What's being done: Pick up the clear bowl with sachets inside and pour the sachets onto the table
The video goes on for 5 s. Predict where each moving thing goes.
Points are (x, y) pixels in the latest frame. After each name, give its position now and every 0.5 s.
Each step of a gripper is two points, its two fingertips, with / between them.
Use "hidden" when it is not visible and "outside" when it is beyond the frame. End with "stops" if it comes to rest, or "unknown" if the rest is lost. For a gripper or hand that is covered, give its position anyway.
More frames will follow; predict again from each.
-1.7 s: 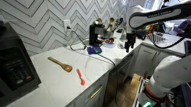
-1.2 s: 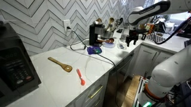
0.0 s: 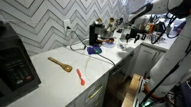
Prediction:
clear plastic bowl: (122, 45) (122, 45) (122, 45) (124, 40) (126, 36) (125, 32) (123, 33) (115, 32) (109, 31) hidden hidden
blue sachet: (122, 46) (122, 46) (122, 46) (124, 42) (126, 38) (126, 35) (124, 36) (116, 35) (110, 34) hidden hidden
dark teal sachet: (121, 46) (121, 46) (121, 46) (124, 42) (125, 37) (124, 34) (123, 35) (114, 34) (108, 33) hidden hidden
gripper: (134, 43)/(127, 43) (132, 43)/(126, 43) (128, 45)/(126, 44) (128, 43)/(127, 43) (132, 34)/(132, 34) (129, 31)/(129, 32) (129, 32)/(128, 32) (119, 28)/(119, 28) (115, 27)/(114, 27) (114, 26)/(114, 27) (113, 23)/(113, 24)

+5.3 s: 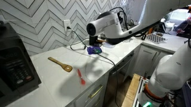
clear plastic bowl: hidden hidden hidden (104, 24) (100, 27) (93, 31) (87, 35) (88, 42) (89, 48) (88, 52) (88, 54)
gripper: (111, 23)/(111, 24) (107, 18)/(107, 18) (106, 15)/(106, 16) (113, 14)/(113, 15) (105, 18)/(105, 19) (93, 26)/(93, 27) (90, 29)/(90, 29) (79, 45)/(79, 46) (88, 53)/(88, 53) (92, 48)/(92, 48) (91, 52)/(90, 52)

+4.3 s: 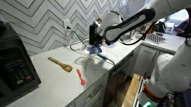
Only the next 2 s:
clear plastic bowl: (90, 51) (86, 53) (89, 56) (87, 59) (87, 60)
gripper: (93, 48)/(92, 48) (90, 51)/(90, 51) (92, 52)/(92, 52) (90, 54)/(90, 55) (89, 51)/(88, 53)

